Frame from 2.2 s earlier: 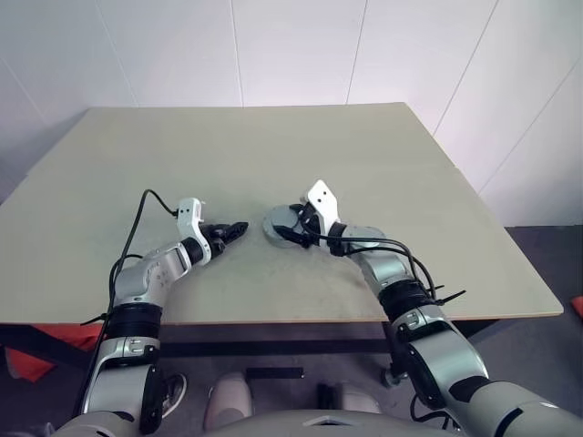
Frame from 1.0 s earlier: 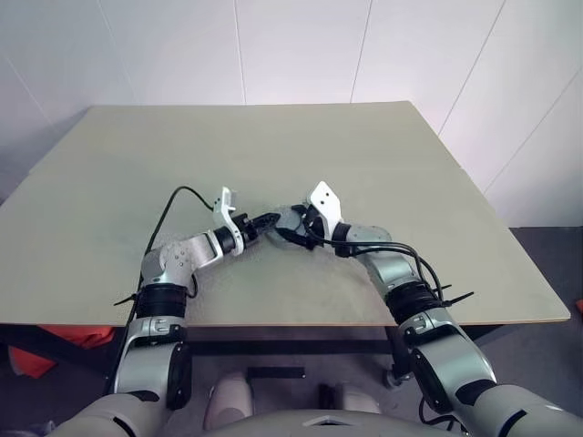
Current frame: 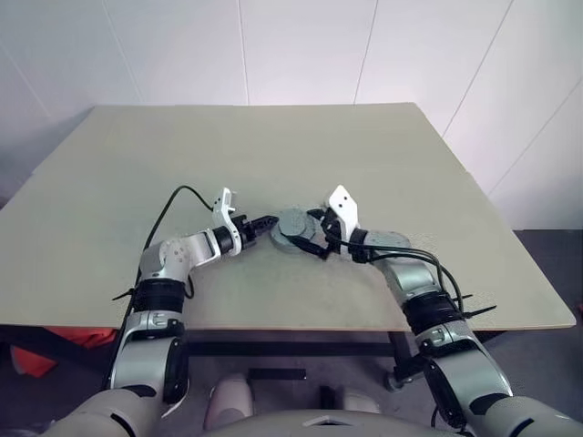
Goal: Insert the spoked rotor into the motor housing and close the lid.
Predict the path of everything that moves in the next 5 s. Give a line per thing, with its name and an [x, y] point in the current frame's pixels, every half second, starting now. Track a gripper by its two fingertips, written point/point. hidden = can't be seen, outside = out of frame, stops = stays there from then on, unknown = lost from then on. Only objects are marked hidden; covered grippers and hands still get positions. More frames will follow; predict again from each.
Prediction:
gray round motor housing: [292, 232] [295, 233] [297, 234] [291, 229] [286, 225] [283, 222] [288, 210] [290, 192] [283, 178] stops
gray round lid: [293, 226] [296, 227] [298, 228] [291, 224] [286, 220] [283, 216] [287, 204] [289, 186] [282, 172] [279, 167] [278, 172]
left gripper: [279, 218]/[274, 223] [281, 219]/[277, 224] [284, 220]/[280, 225] [278, 220]/[274, 225] [274, 218]/[270, 224] [259, 199]/[256, 205] [248, 181]/[245, 194] [248, 176]/[247, 197] [256, 173]/[257, 196] [266, 167]/[268, 190] [276, 163]/[275, 185]
right gripper: [286, 237]/[306, 211] [295, 234]/[307, 224] [303, 232]/[308, 238] [290, 226]/[295, 235] [286, 218]/[291, 230] [287, 210]/[292, 225] [293, 197]/[297, 213] [296, 178]/[299, 195] [291, 163]/[293, 181] [287, 159]/[290, 178] [285, 163]/[289, 181]

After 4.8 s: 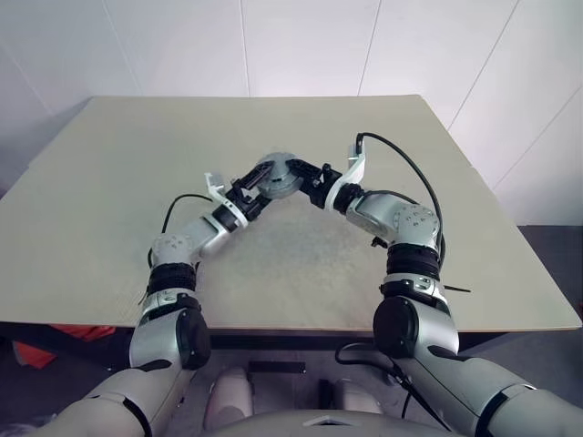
gray round motor housing: [280, 176] [277, 181] [265, 190] [230, 188] [214, 196] [201, 195] stops
gray round lid: [279, 170] [277, 176] [265, 186] [230, 185] [214, 191] [201, 190] stops
left gripper: [274, 161]/[275, 186] [277, 169]/[274, 186] [265, 180]/[263, 195] [229, 178]/[229, 193] [211, 181]/[211, 198] [184, 171]/[187, 193] [178, 165]/[179, 187] [199, 149]/[189, 169] [233, 171]/[215, 177] [267, 193]/[242, 184] [277, 197]/[252, 186]
right gripper: [285, 162]/[289, 180] [286, 162]/[293, 181] [293, 152]/[307, 175] [297, 154]/[312, 176] [295, 157]/[310, 178] [292, 163]/[307, 182] [289, 168]/[307, 182] [308, 164]/[335, 162] [321, 176]/[347, 168] [334, 188]/[359, 174] [337, 191]/[362, 177]

